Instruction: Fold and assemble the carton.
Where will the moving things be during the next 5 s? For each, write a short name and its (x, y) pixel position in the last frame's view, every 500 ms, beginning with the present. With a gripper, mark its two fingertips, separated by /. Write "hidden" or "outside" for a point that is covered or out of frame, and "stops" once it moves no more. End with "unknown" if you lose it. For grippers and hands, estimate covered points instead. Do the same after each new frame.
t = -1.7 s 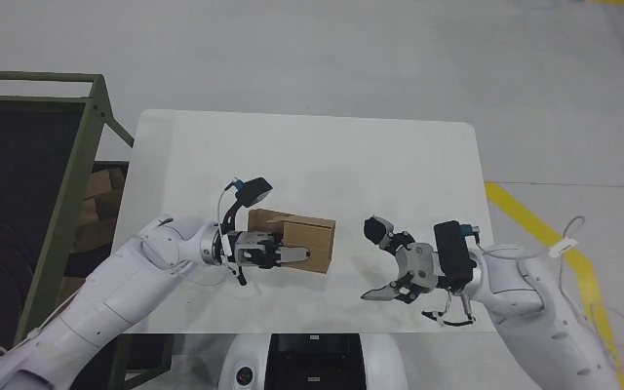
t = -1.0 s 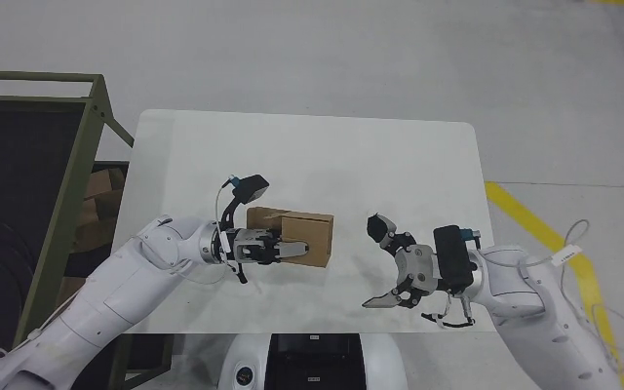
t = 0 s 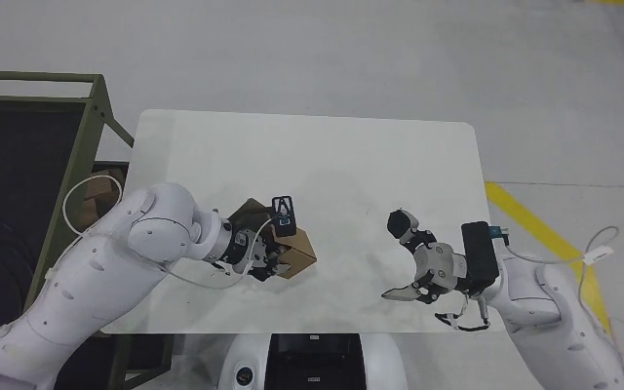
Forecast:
brown cardboard carton: (274, 241) (269, 239) (268, 238) (273, 237) (283, 233) (288, 235) stops
robot's left gripper: (290, 268)/(290, 269) (289, 268)/(289, 269) (278, 258)/(278, 258) (277, 257)/(277, 258) (283, 254)/(283, 255) (290, 239)/(284, 268) (294, 233)/(285, 273) (292, 215)/(295, 262) (241, 216)/(263, 273) (230, 213)/(263, 258) (221, 212)/(265, 242)
robot's right gripper: (384, 301)/(384, 219) (387, 300)/(387, 219) (387, 300)/(387, 219) (387, 300)/(387, 219) (387, 300)/(387, 219) (387, 300)/(387, 219) (383, 283)/(389, 211) (347, 269)/(364, 217) (326, 267)/(349, 220) (318, 243)/(357, 214) (308, 233)/(356, 213)

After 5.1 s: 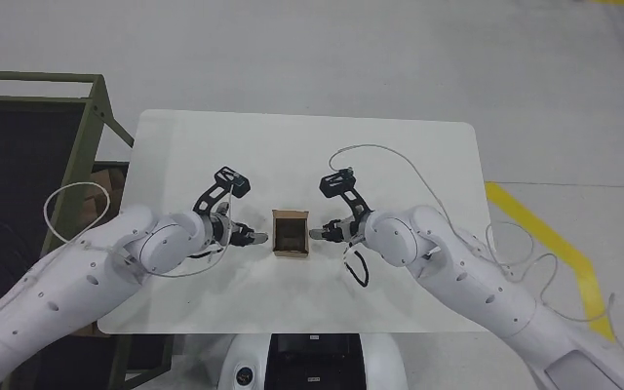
robot's left gripper: (224, 211)/(268, 241) (235, 206)/(278, 234) (239, 207)/(281, 235) (243, 209)/(285, 238) (243, 211)/(285, 240) (244, 212)/(285, 242) (245, 210)/(286, 240) (231, 198)/(274, 224) (216, 198)/(260, 216) (230, 191)/(276, 208) (239, 190)/(284, 216)
robot's right gripper: (308, 234)/(355, 214) (303, 235)/(351, 214) (298, 238)/(346, 214) (295, 238)/(343, 215) (295, 238)/(343, 215) (296, 237)/(344, 214) (293, 233)/(342, 211) (292, 234)/(341, 212) (292, 233)/(341, 210) (293, 232)/(342, 208) (303, 234)/(354, 212)

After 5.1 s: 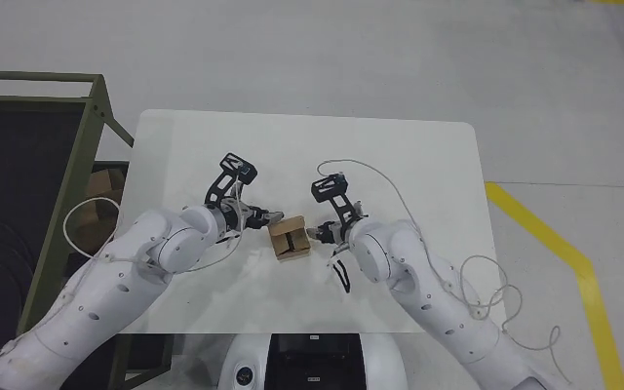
brown cardboard carton: (290, 239) (289, 241) (289, 243) (289, 247) (289, 252) (289, 255) (289, 258) (286, 262) stops
robot's left gripper: (240, 191)/(284, 218) (245, 191)/(289, 221) (243, 189)/(287, 221) (240, 199)/(279, 242) (251, 204)/(287, 248) (259, 207)/(293, 250) (258, 208)/(291, 251) (256, 213)/(287, 258) (257, 215)/(287, 261) (259, 219)/(286, 266) (263, 229)/(282, 272)
robot's right gripper: (305, 233)/(356, 212) (304, 236)/(355, 212) (297, 233)/(350, 210) (297, 239)/(350, 214) (303, 246)/(355, 219) (308, 256)/(359, 229) (305, 253)/(357, 226) (305, 257)/(359, 223) (299, 276)/(343, 233) stops

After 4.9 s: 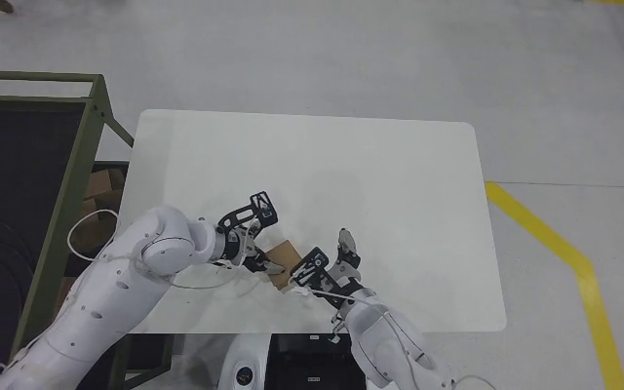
robot's left gripper: (261, 228)/(282, 274) (266, 234)/(281, 270) (266, 232)/(282, 270) (268, 233)/(283, 270) (269, 233)/(284, 271) (269, 232)/(284, 272) (270, 235)/(284, 272) (271, 235)/(282, 257) stops

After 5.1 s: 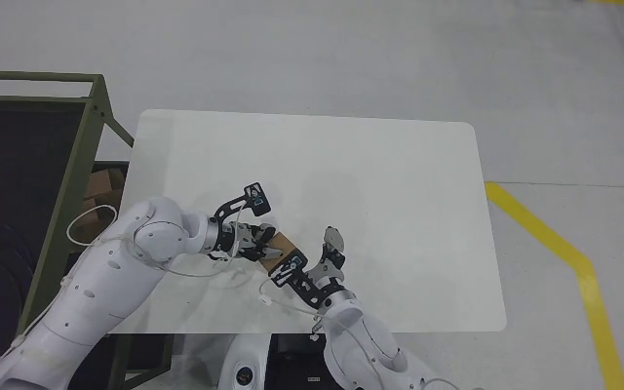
robot's right gripper: (285, 270)/(330, 230) (285, 268)/(331, 229) (287, 269)/(334, 229) (288, 270)/(334, 231) (288, 270)/(335, 231) (291, 265)/(342, 230) (292, 254)/(345, 224) (290, 251)/(344, 223) (299, 271)/(347, 234) (297, 274)/(343, 235) (292, 271)/(339, 232)

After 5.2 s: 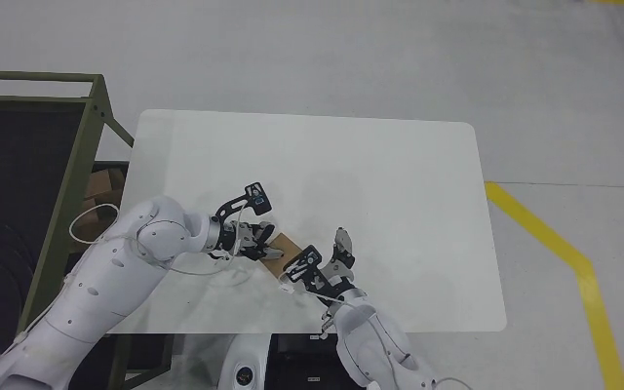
robot's right gripper: (292, 270)/(339, 232) (291, 267)/(339, 230) (291, 266)/(339, 230) (291, 266)/(339, 229) (290, 264)/(338, 228) (289, 282)/(330, 239) (275, 282)/(315, 238) (280, 270)/(325, 232) (290, 268)/(339, 230) (301, 250)/(353, 220) (298, 249)/(348, 219)

